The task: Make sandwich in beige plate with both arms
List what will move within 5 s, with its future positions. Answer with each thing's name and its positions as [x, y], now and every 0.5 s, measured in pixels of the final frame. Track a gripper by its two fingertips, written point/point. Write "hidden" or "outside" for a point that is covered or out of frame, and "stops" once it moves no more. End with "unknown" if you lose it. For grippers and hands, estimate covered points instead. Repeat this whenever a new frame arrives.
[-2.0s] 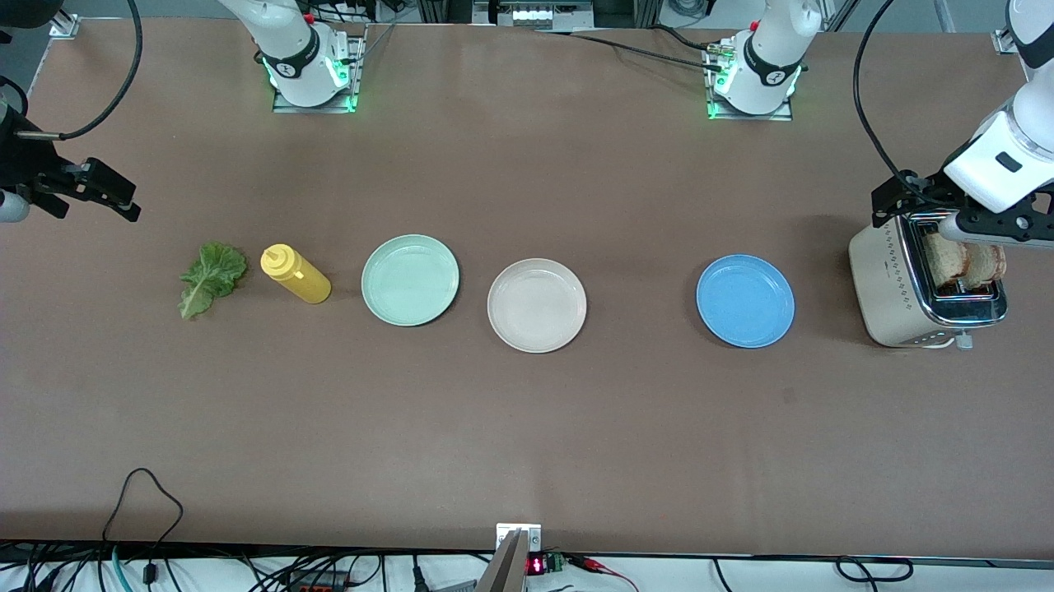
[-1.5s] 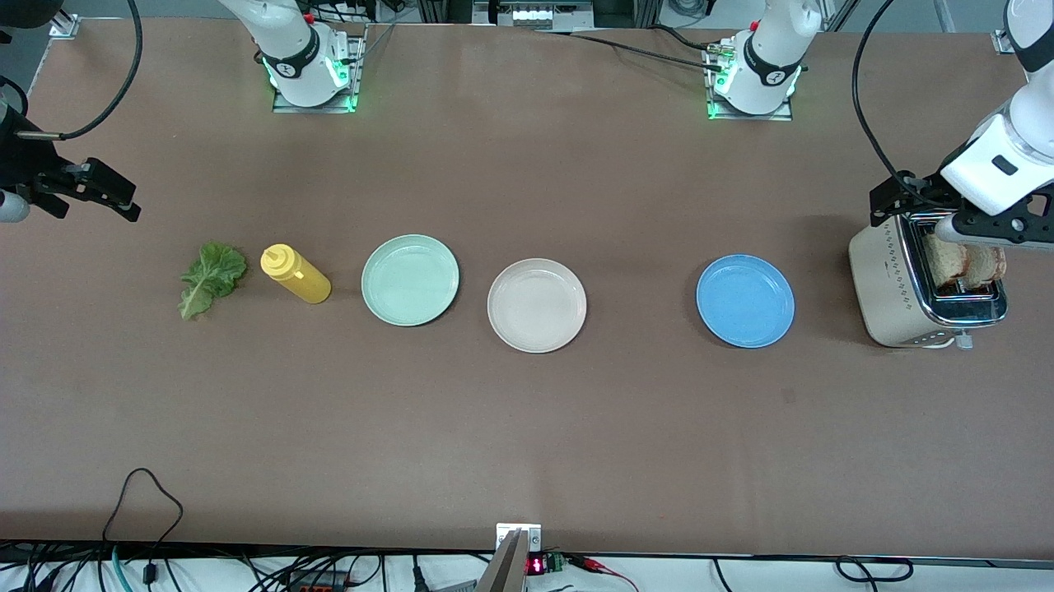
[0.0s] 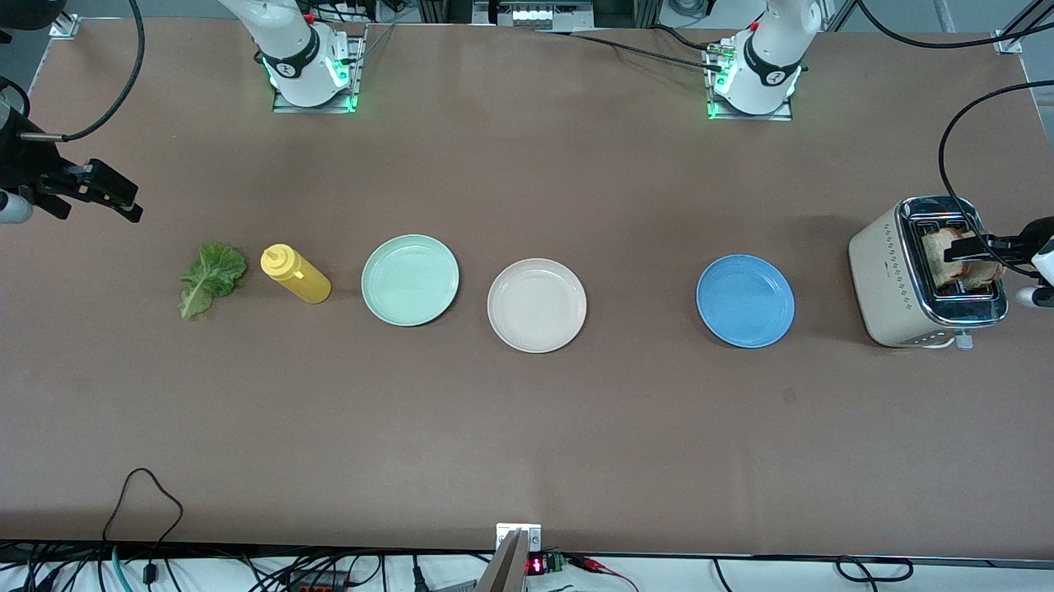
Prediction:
bread slice: [937, 261] [937, 261] [937, 261] [937, 260] [934, 251] [926, 235] [848, 234] [685, 249] [585, 281] [548, 302] [537, 301]
robot's left gripper: [947, 257]/[1000, 261] [938, 267]/[990, 270] [935, 258]/[981, 260] [947, 254]/[957, 255] [963, 245]/[967, 245] [1010, 209]/[1014, 210] [870, 223]/[874, 225] [683, 233]/[686, 235] [596, 280]/[597, 282] [572, 304]/[573, 306] [552, 295]/[553, 296]
robot's right gripper: [70, 214]/[136, 217] [94, 221]/[157, 223] stops

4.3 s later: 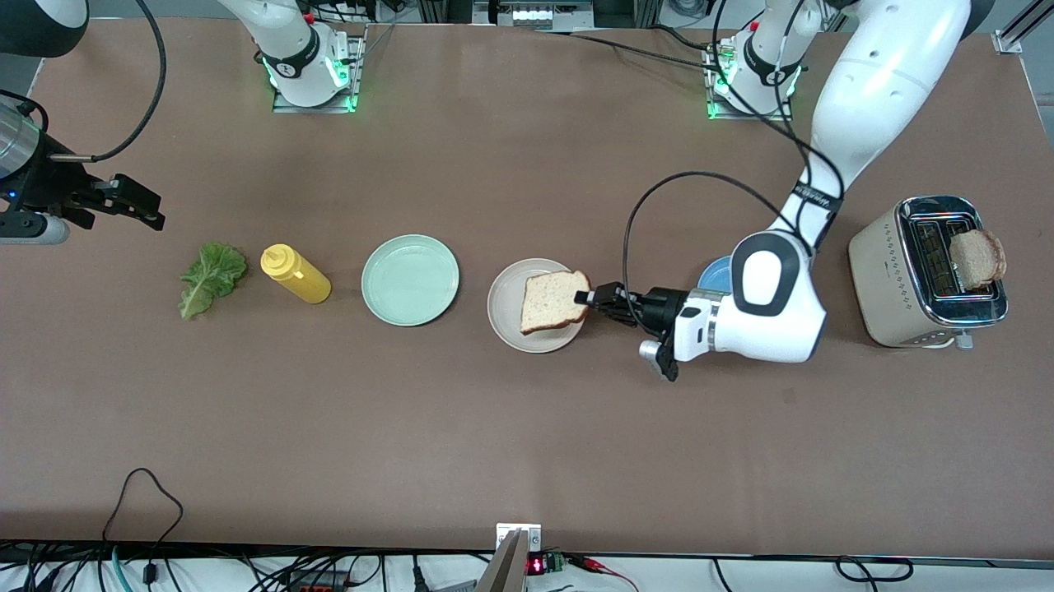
bread slice: [553, 301] [542, 304] [532, 296] [536, 299] stops
robot's left gripper: [576, 298]/[577, 300] [562, 302]/[563, 304] [547, 291]/[549, 293] [556, 285]/[569, 300] [599, 266]/[633, 290] [666, 266]/[705, 296] [767, 270]/[821, 298] [847, 251]/[917, 265] [876, 228]/[945, 236] [868, 228]/[936, 235] [864, 227]/[932, 235]
robot's right gripper: [94, 223]/[158, 225] [94, 223]/[158, 225] [96, 225]/[160, 226] [103, 219]/[166, 219] [127, 235]/[179, 206] [148, 258]/[177, 212] [188, 280]/[206, 232] [237, 293]/[250, 248] [274, 292]/[285, 250] [291, 295]/[302, 254] [317, 288]/[322, 258]

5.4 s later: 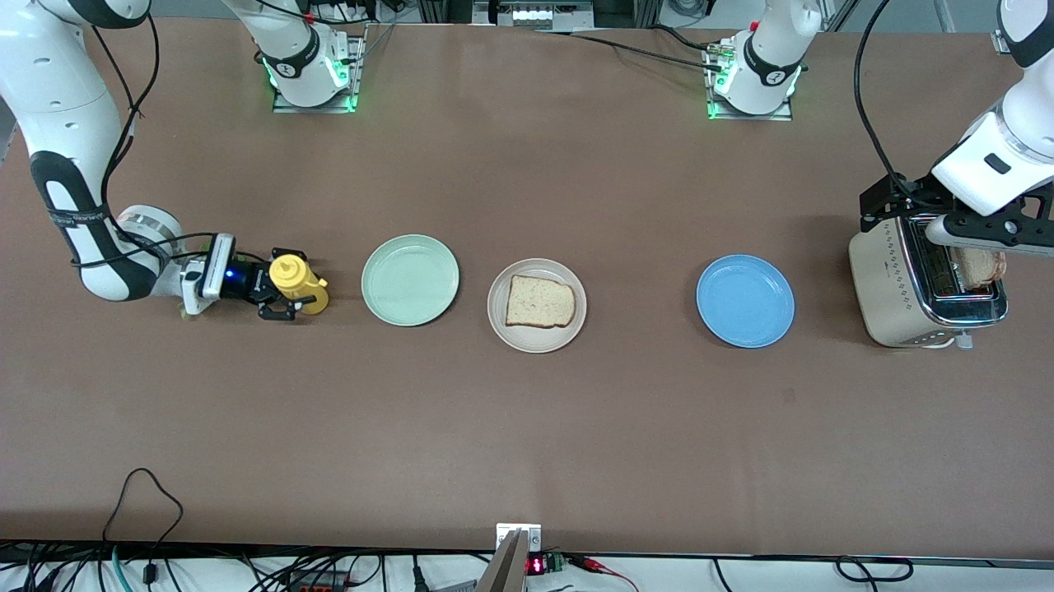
yellow mustard bottle: [298, 283] [344, 300] [389, 318] [418, 327] [424, 327] [434, 321] [444, 312] [449, 294] [460, 289] [455, 294] [420, 305]
robot's right gripper: [319, 300]/[323, 278] [347, 339]/[352, 318] [396, 356]/[403, 337] [423, 350]/[430, 334] [429, 352]/[433, 336] [425, 354]/[426, 336] [444, 335]/[444, 318] [439, 317]/[439, 300] [450, 311]/[450, 296] [446, 317]/[447, 301] [416, 326]/[421, 306]

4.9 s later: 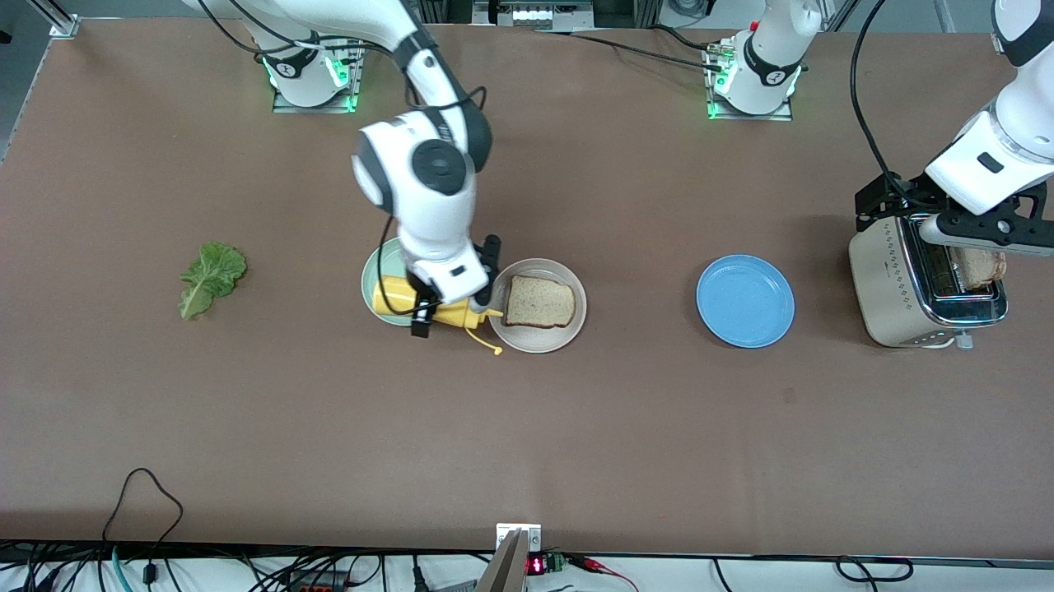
yellow mustard bottle: [430, 306] [380, 300] [331, 294] [300, 283] [306, 280] stops
robot's right gripper: [423, 325]/[428, 306] [374, 326]/[379, 304] [338, 317]/[342, 295] [325, 303]/[328, 282] [330, 292]/[332, 272] [331, 291]/[333, 272] [323, 298]/[328, 266] [286, 297]/[290, 254] [234, 284]/[237, 240] [171, 282]/[187, 239] [144, 289]/[179, 260]

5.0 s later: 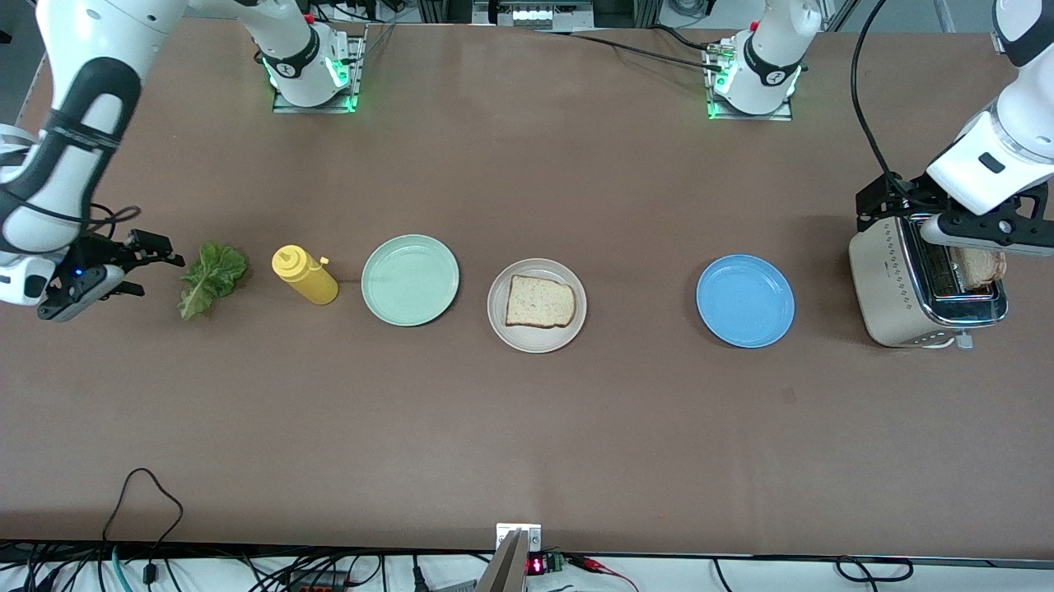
green lettuce leaf: [212, 276] [212, 276] [212, 276] [212, 276] [202, 284] [189, 285] [195, 287] [259, 285] [362, 284] [457, 287] [494, 295]
robot's right gripper: [143, 289]/[180, 261] [142, 292]/[191, 282] [156, 300]/[202, 295] [176, 303]/[200, 300] [189, 305]/[191, 305] [167, 308]/[168, 308] [178, 312]/[180, 311] [258, 302]/[260, 300] [373, 279]/[374, 277] [482, 286]/[483, 285] [544, 292]/[545, 291]

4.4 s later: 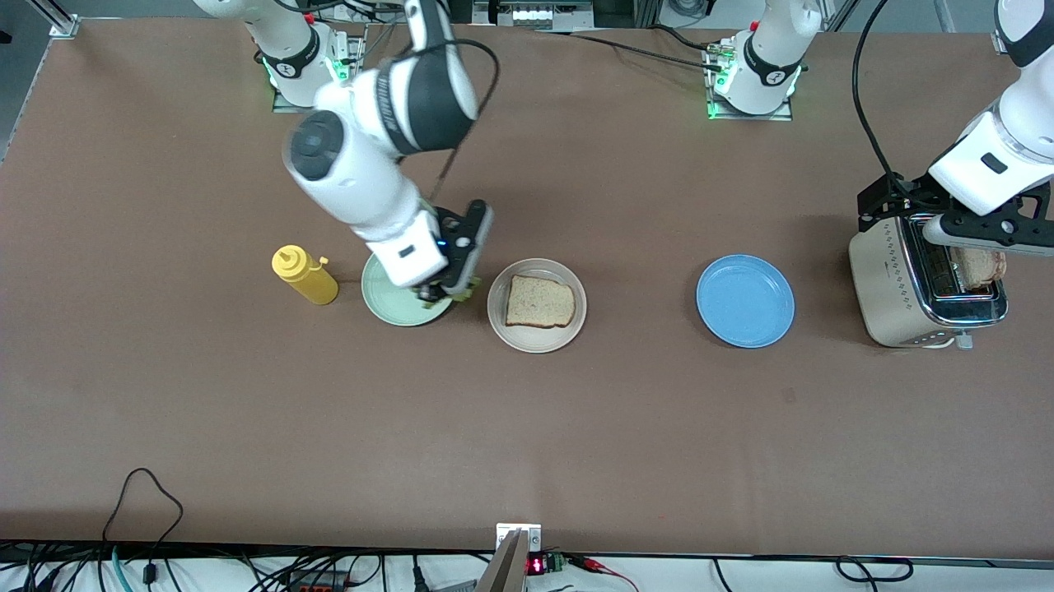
green lettuce leaf: [450, 286] [487, 294] [524, 301] [527, 306] stops
robot's right gripper: [463, 284]/[464, 282] [539, 291]/[540, 289] [542, 298]/[542, 296] [539, 303]/[542, 298] [540, 313]/[559, 280] [511, 299]/[543, 253] [476, 293]/[513, 244] [425, 308]/[465, 259] [347, 320]/[388, 273] [250, 322]/[296, 277] [186, 302]/[241, 267]

